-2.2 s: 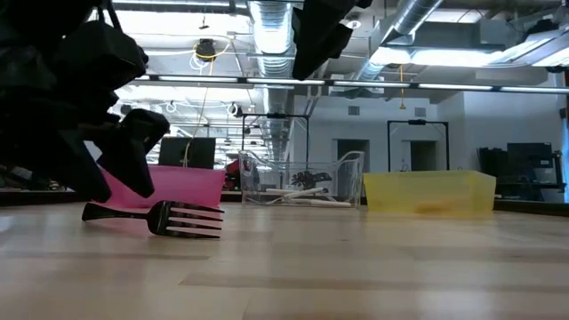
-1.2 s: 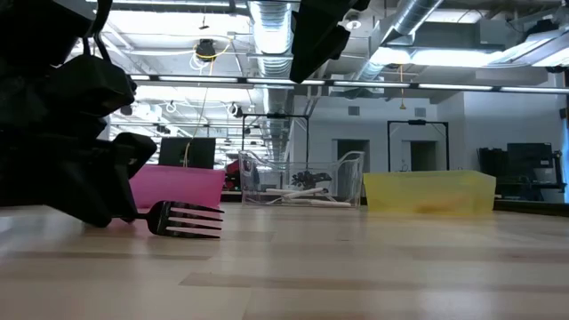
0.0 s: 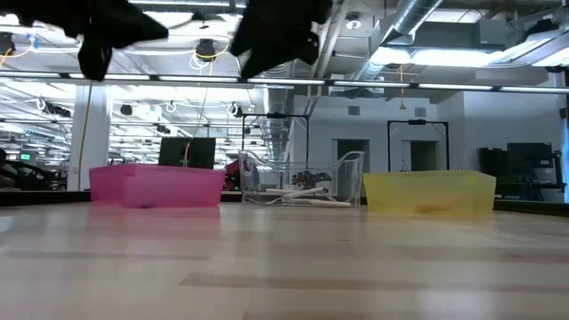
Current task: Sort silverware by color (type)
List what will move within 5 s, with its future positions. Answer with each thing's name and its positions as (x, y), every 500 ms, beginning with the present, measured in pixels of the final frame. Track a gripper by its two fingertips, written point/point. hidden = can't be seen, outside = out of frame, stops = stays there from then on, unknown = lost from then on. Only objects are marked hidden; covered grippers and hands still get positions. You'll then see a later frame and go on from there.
black fork: (182, 24) hidden hidden hidden hidden hidden hidden hidden hidden hidden (306, 72)
robot's left gripper: (168, 35)/(168, 35) outside outside outside outside outside outside outside outside outside outside
robot's right gripper: (237, 57)/(248, 79) outside/(191, 18) outside outside outside outside outside outside outside outside (305, 22)/(305, 22)

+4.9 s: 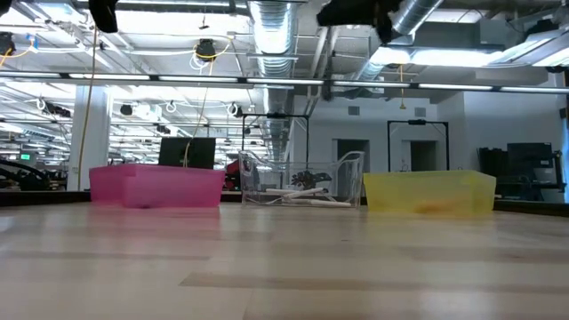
black fork: (327, 66) (223, 98) (172, 97) (153, 116) (156, 164) (169, 176) (170, 180) (169, 185) (165, 191) stops
robot's left gripper: outside outside outside outside outside outside outside (140, 0)/outside outside outside (142, 2)/outside
robot's right gripper: (319, 21)/(319, 21) (240, 55)/(241, 56) (187, 59)/(187, 60) (165, 78)/(166, 78) (168, 126)/(168, 126) (172, 138)/(174, 139) (170, 134)/(179, 142) (158, 106)/(176, 121) (180, 68)/(196, 83) outside/(254, 9) outside

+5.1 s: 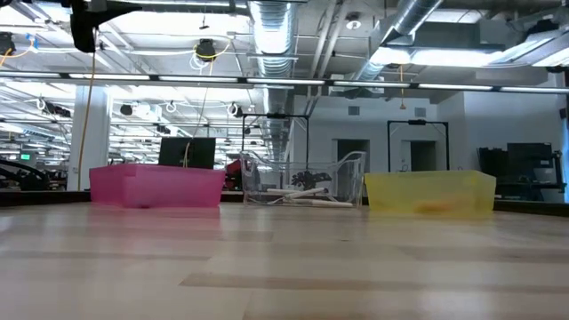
robot's left gripper: (142, 4)/outside outside outside outside outside (122, 1)/outside outside outside (62, 10)/outside (93, 20)/outside (81, 84)/(49, 60)
robot's right gripper: outside outside outside outside (461, 7)/(456, 38) (441, 64)/(438, 88) (444, 68)/(438, 90) (444, 82)/(438, 99) (447, 86)/(438, 98) stops

